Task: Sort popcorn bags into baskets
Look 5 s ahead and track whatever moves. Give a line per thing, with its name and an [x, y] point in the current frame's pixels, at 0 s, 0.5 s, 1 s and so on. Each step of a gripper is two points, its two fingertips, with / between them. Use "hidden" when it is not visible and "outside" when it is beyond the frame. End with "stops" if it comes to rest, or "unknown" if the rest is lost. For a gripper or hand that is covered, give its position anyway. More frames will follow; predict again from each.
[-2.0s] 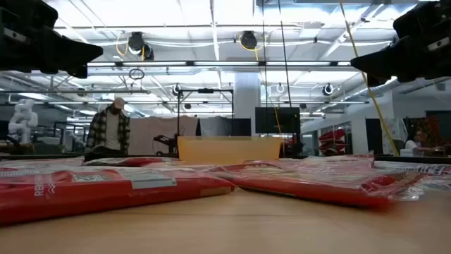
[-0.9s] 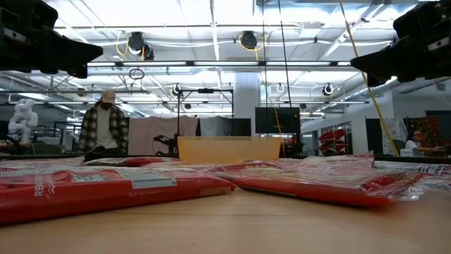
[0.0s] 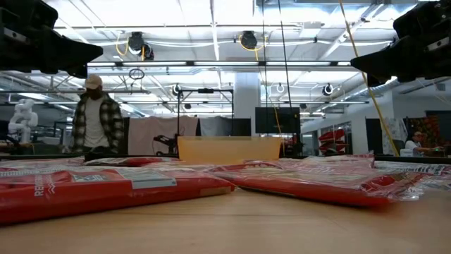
robot's right gripper: [355, 72]/[355, 72] [355, 72]/[355, 72] [355, 72]/[355, 72] [355, 72]/[355, 72] [355, 72]/[355, 72] [351, 56]/[351, 56] [343, 24]/[343, 24] [300, 29]/[300, 32] [297, 107]/[298, 108] [310, 127]/[312, 126] [302, 139]/[310, 140]

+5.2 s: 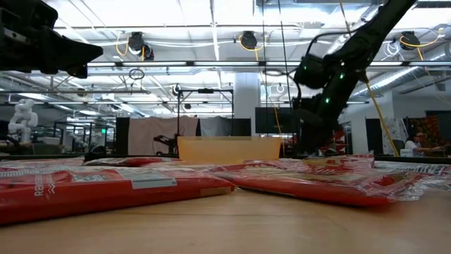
red popcorn bag: [282, 164] [282, 164] [279, 156] [273, 140] [266, 121] [267, 116] [268, 113] [257, 113] [238, 113] [244, 109] [252, 105]
red popcorn bag with barcode: [99, 193] [99, 193] [99, 193] [99, 193] [99, 193] [93, 196] [90, 197] stops
robot's left gripper: [101, 51]/[100, 51] [101, 51]/[101, 51] [104, 52]/[103, 51] [118, 56]/[117, 55] [145, 77]/[142, 62] [210, 92]/[216, 80] [248, 115]/[246, 106] [249, 87]/[249, 86] [226, 100]/[226, 100] [225, 101]/[225, 101] [213, 80]/[220, 78]
robot's right gripper: [302, 153]/[310, 153] [299, 168]/[303, 169] [295, 149]/[295, 149] [280, 99]/[280, 99] [272, 79]/[272, 79] [268, 70]/[268, 70] [265, 61]/[265, 61] [271, 62]/[271, 64] [251, 46]/[258, 59] [238, 108]/[242, 111] [258, 98]/[259, 99]

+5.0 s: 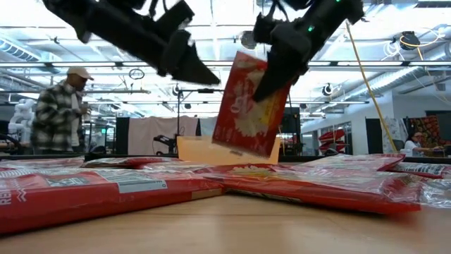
red popcorn bag: [252, 105] [250, 90] [248, 77] [244, 72] [234, 59] [230, 49] [230, 47] [232, 50] [234, 47] [234, 40] [233, 37]
robot's left gripper: [213, 80]/[220, 78] [198, 90]/[205, 88] [214, 79]/[218, 74] [230, 64]/[234, 54] [233, 53]/[233, 52] [219, 38]/[219, 37] [228, 34]/[228, 32] [229, 42]/[229, 41] [228, 39]/[229, 37] [228, 34]/[228, 33] [224, 29]/[224, 28]
robot's right gripper: [258, 98]/[259, 99] [261, 71]/[261, 72] [256, 74]/[256, 75] [250, 65]/[250, 66] [242, 59]/[243, 60] [268, 57]/[272, 61] [262, 55]/[267, 60] [263, 38]/[268, 45] [264, 46]/[268, 52] [261, 39]/[265, 47] [259, 34]/[259, 38]

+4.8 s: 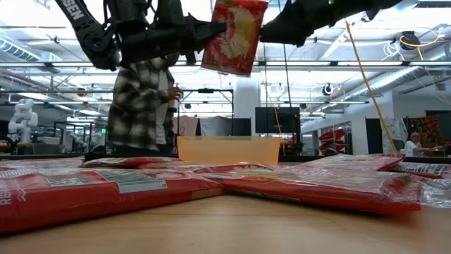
red popcorn bag: [235, 35] [231, 40] [228, 44] [225, 49] [223, 49] [230, 61] [240, 74] [244, 121] [251, 131] hidden hidden
robot's left gripper: [226, 27]/[226, 26] [224, 30]/[224, 28] [223, 35]/[223, 33] [222, 39]/[222, 38] [221, 36]/[221, 34] [216, 52]/[218, 47] [199, 64]/[202, 54] [202, 63]/[205, 53] stops
robot's right gripper: [259, 34]/[261, 40] [254, 39]/[254, 39] [257, 47]/[257, 50] [247, 35]/[249, 45] [242, 33]/[242, 36] [245, 42]/[245, 42] [247, 56]/[247, 56] [246, 99]/[246, 99] [252, 110]/[252, 111] [252, 115]/[253, 117] [237, 116]/[239, 117]

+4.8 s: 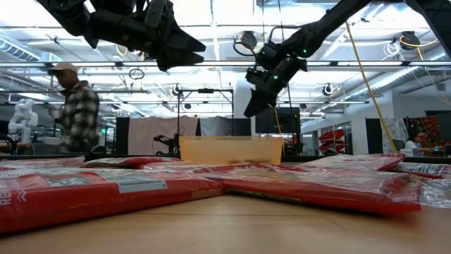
red popcorn bag: [131, 162] [131, 162] [131, 162] [131, 162] [131, 162] [131, 162] [131, 162] [133, 150] [136, 136] [146, 101] [173, 61]
robot's left gripper: [204, 60]/[205, 49] [203, 61]/[204, 50] [204, 58]/[205, 49] [204, 59]/[204, 50] [179, 103]/[180, 96] [146, 119]/[137, 119] [132, 148]/[121, 163] [127, 166]/[121, 175] [137, 116]/[137, 116] [139, 55]/[139, 55] [168, 15]/[168, 15]
robot's right gripper: [246, 115]/[248, 116] [236, 137]/[236, 137] [251, 161]/[251, 161] [260, 156]/[260, 156] [248, 118]/[248, 118] [246, 101]/[246, 101] [251, 104]/[251, 104] [251, 105]/[251, 105] [251, 105]/[251, 105] [235, 76]/[238, 79] [227, 52]/[232, 59]

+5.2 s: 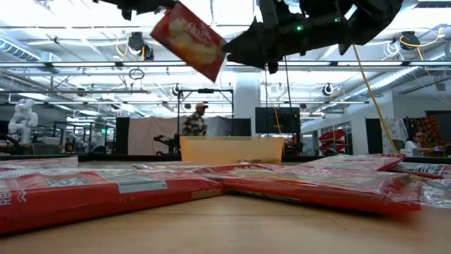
red popcorn bag: [190, 41] [207, 26] [210, 23] [210, 23] [211, 24] [210, 40] [223, 79] [225, 87] [222, 80] [213, 57] [209, 46]
robot's left gripper: [175, 4]/[175, 4] outside outside outside outside [197, 12]/[198, 10] [189, 37]/[192, 26] [220, 76]/[222, 66] [227, 78]/[227, 78] [213, 51]/[212, 50] [208, 28]/[208, 27]
robot's right gripper: [224, 51]/[228, 60] [209, 52]/[211, 64] [207, 50]/[208, 62] [208, 45]/[209, 62] [217, 24]/[216, 41] [213, 50]/[213, 51] [232, 82]/[232, 83] [230, 84]/[230, 85] [230, 86]/[230, 87] [236, 76]/[239, 84] [244, 43]/[246, 54]

